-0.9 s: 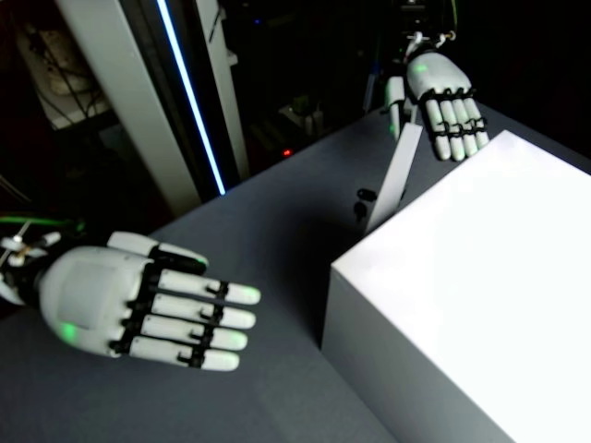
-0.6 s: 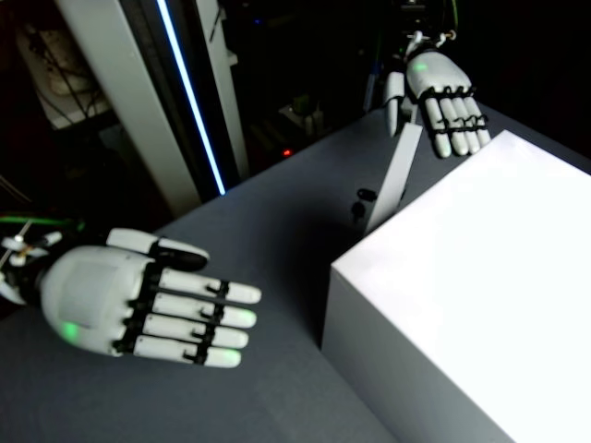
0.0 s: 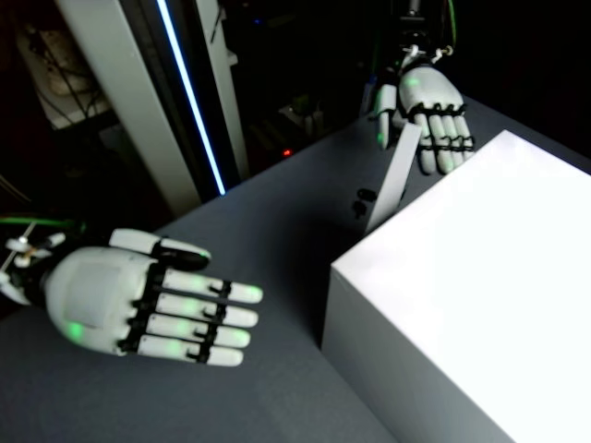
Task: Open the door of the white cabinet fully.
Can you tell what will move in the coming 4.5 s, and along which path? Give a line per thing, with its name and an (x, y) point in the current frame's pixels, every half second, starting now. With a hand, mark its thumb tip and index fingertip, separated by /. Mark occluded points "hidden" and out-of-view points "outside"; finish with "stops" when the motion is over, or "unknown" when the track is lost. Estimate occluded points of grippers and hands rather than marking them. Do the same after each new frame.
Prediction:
white cabinet door: (388, 192) (387, 191) (374, 192) (360, 194) (346, 197) (327, 203) (308, 214) (289, 227) (274, 240) (269, 245)
right robot hand: (383, 148)/(428, 174) (375, 152)/(416, 178) (364, 152)/(397, 181) (351, 153)/(379, 185) (339, 154)/(360, 190) (324, 156)/(335, 189) (304, 159)/(308, 188) (285, 162)/(279, 188) (296, 156)/(291, 183) (329, 143)/(338, 174)

